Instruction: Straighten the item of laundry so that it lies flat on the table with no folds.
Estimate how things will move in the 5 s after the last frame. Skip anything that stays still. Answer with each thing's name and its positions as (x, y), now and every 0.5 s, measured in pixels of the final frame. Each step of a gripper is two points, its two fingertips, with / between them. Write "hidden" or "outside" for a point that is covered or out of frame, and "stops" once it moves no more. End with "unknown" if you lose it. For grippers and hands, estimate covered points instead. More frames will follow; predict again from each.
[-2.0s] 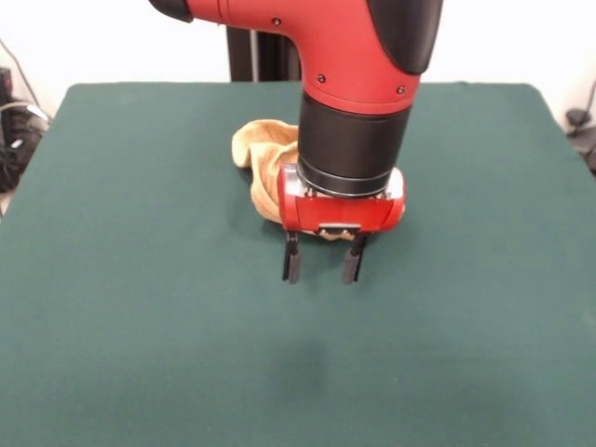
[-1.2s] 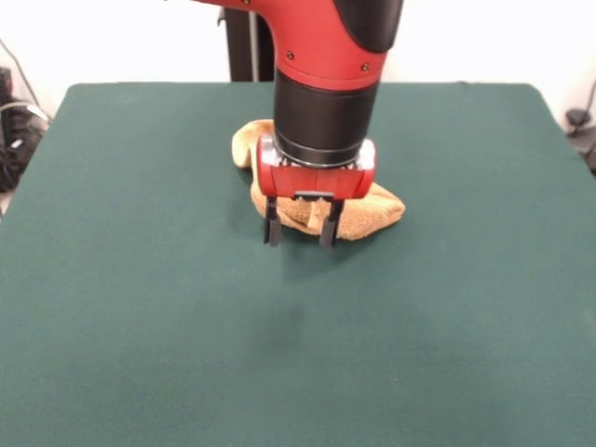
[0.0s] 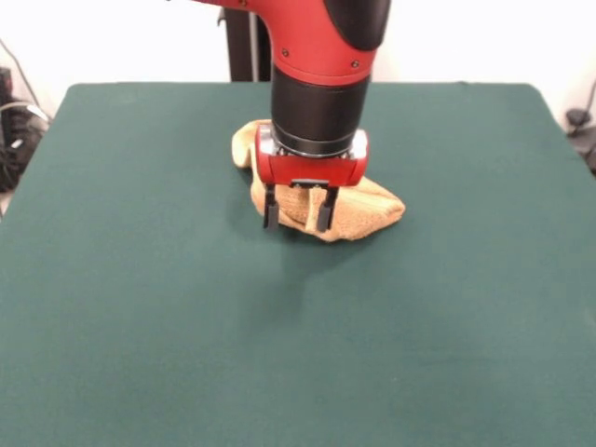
gripper: (329, 219)/(291, 218) (330, 217)/(293, 216) (330, 217)/(293, 216) (331, 217)/(295, 216) (332, 218)/(295, 217) (331, 231)/(295, 229) (332, 242)/(297, 241) (332, 241)/(297, 240) (333, 240)/(297, 239) (333, 240)/(298, 239) (336, 224)/(301, 223)

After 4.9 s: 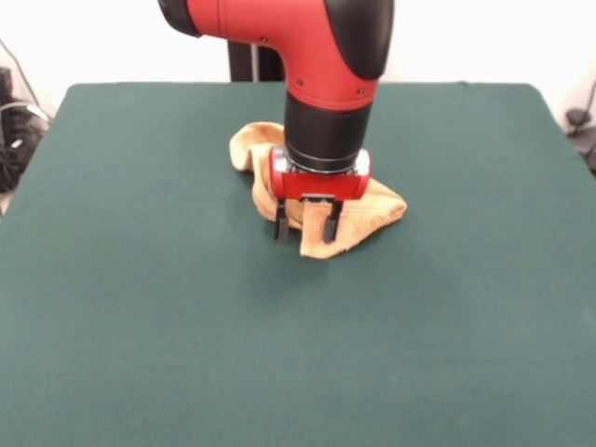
orange towel: (314, 188) (312, 177) (310, 172) stops
gripper: (334, 232)/(299, 231) (338, 210)/(304, 209) (340, 205)/(306, 205) (340, 205)/(306, 205) (339, 209)/(306, 208) (333, 209)/(313, 209) (323, 209)/(323, 209) stops

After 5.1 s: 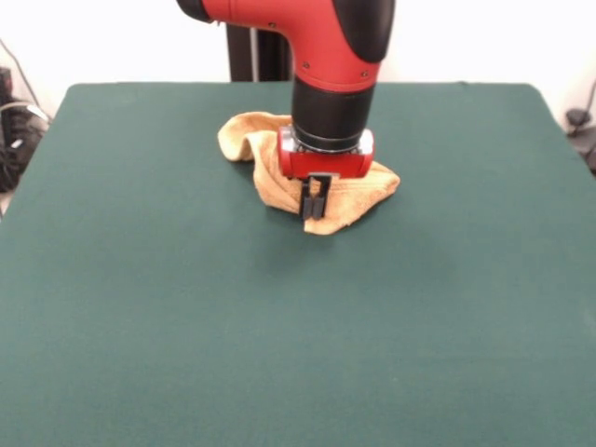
gripper: (322, 209)/(322, 209) (322, 209)/(322, 209) (326, 209)/(319, 209) (339, 209)/(305, 208) (339, 209)/(305, 208) (339, 209)/(305, 208) (339, 209)/(305, 208) (339, 208)/(305, 207) (338, 208)/(303, 207) (336, 212)/(301, 211) (335, 215)/(300, 214)

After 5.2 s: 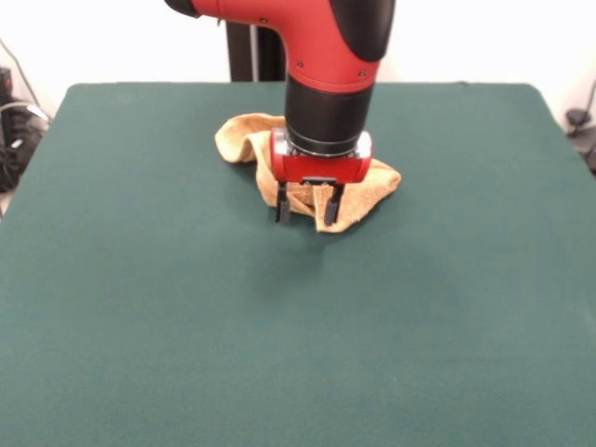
gripper: (335, 215)/(300, 214) (335, 214)/(300, 213) (334, 210)/(299, 209) (332, 213)/(296, 212) (331, 214)/(294, 213) (331, 213)/(294, 212) (331, 213)/(294, 212) (331, 212)/(294, 211) (331, 212)/(294, 211) (328, 218)/(289, 216) (331, 230)/(288, 228)

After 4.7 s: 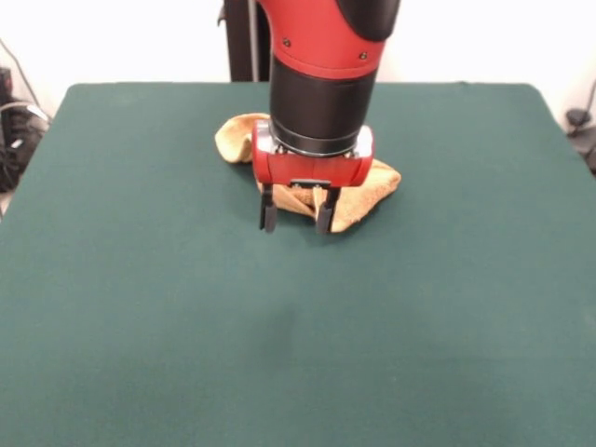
gripper: (329, 222)/(288, 220) (331, 232)/(287, 230) (331, 231)/(286, 228) (332, 220)/(287, 218) (331, 182)/(284, 179) (324, 136)/(275, 132) (315, 117)/(267, 113) (320, 99)/(274, 95) (313, 88)/(267, 84) (268, 88)/(222, 83) (260, 88)/(215, 82)

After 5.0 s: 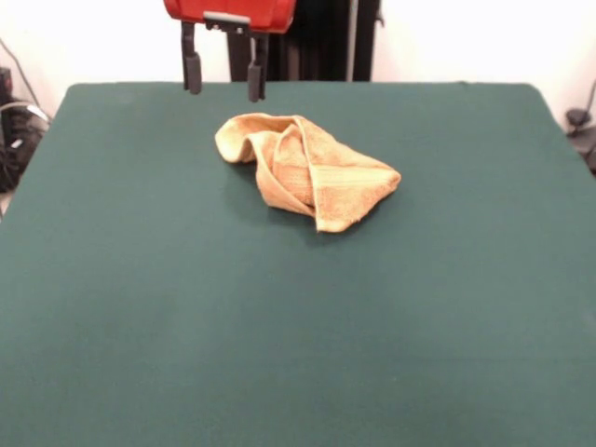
gripper: (260, 88)/(215, 82) (251, 94)/(205, 88) (86, 170)/(37, 159) outside (45, 356)/(3, 345) (123, 385)/(79, 377) (186, 392)/(138, 386) (156, 374)/(105, 366) (148, 388)/(96, 381) (216, 396)/(163, 390) (277, 399)/(224, 397)

